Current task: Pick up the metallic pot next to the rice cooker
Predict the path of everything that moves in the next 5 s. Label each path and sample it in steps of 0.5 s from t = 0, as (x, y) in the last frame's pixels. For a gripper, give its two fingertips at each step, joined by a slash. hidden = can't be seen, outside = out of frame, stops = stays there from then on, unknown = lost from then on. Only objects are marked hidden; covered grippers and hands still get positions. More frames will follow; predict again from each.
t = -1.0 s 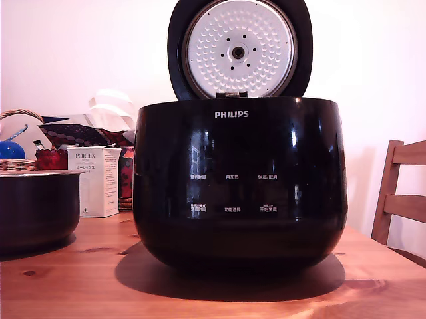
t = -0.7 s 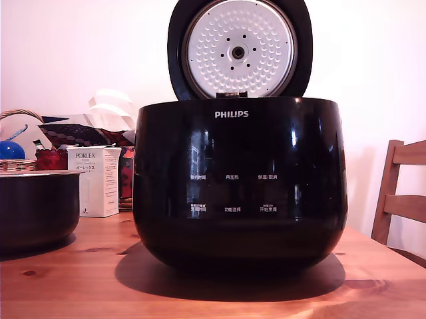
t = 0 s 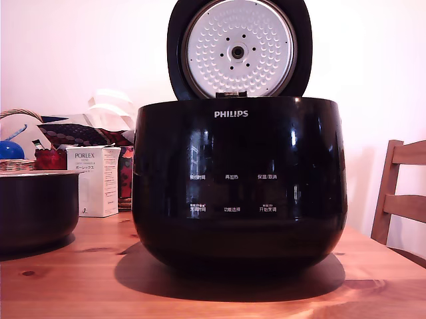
dark metallic pot: (23, 213) (23, 213) (23, 213) (23, 213) (23, 213) (23, 213) (23, 213) (23, 213) (22, 212) (20, 208) (18, 196)
robot gripper: outside outside outside outside outside outside (2, 188)/(0, 188) (1, 195)/(0, 195) (0, 198)/(0, 198) (0, 194)/(0, 194) (0, 176)/(0, 176)

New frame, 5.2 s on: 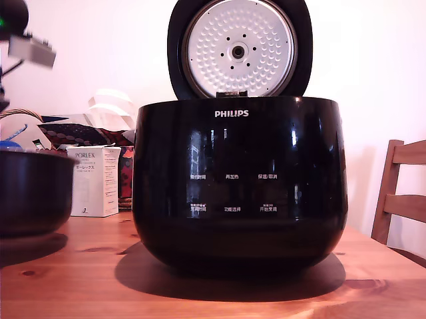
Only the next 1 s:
dark metallic pot: (18, 193) (30, 131) (40, 82)
robot gripper: (0, 171)/(0, 171) (0, 105)/(0, 105) (0, 53)/(0, 53)

